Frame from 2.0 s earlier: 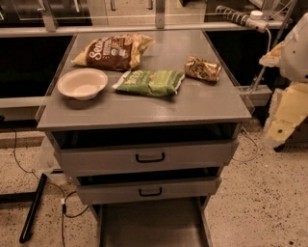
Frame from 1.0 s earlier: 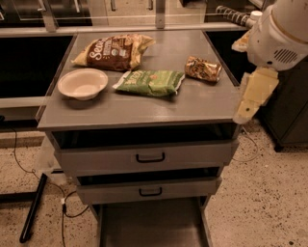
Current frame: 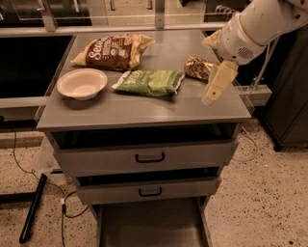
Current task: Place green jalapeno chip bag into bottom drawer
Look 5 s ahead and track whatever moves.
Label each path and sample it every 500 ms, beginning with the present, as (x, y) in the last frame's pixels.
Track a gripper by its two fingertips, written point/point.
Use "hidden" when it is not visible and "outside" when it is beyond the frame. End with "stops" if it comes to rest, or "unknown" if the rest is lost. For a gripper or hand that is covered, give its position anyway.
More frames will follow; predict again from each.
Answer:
robot gripper: (205, 103)/(203, 42) (199, 104)/(197, 46) (182, 108)/(181, 57) (174, 107)/(174, 62) (167, 105)/(170, 64) (165, 99)/(168, 70) (164, 93)/(166, 75) (165, 90)/(167, 76) (168, 89)/(169, 75) (170, 88)/(171, 75) (173, 88)/(174, 75)

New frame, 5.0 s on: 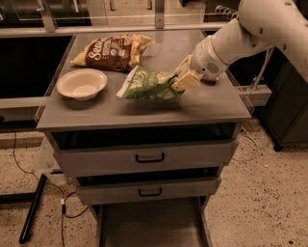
green jalapeno chip bag: (152, 85) (164, 94) (173, 109) (181, 127) (189, 146) (185, 161) (185, 179) (185, 185) (184, 187) (181, 192) (173, 205)
robot gripper: (173, 88)/(174, 75) (189, 98)/(190, 83) (200, 114)/(201, 98) (209, 133)/(209, 117) (217, 152)/(217, 137) (211, 170)/(212, 154) (206, 189)/(207, 176) (204, 192)/(205, 180) (203, 192)/(204, 180) (199, 196)/(200, 184) (190, 209)/(192, 198)

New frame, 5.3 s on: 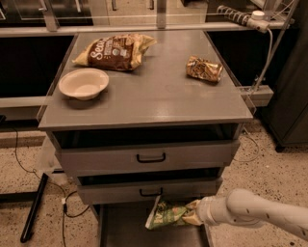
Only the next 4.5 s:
green jalapeno chip bag: (167, 214) (166, 216) (167, 215) (167, 214) (164, 216) (160, 219) stops
robot gripper: (183, 218)/(186, 208) (181, 222)/(183, 211) (180, 222)/(183, 212) (181, 221)/(184, 211) (178, 223)/(180, 213) (173, 226)/(175, 217) (172, 229)/(174, 220) (172, 229)/(174, 220) (170, 232)/(174, 218) (167, 234)/(175, 216)

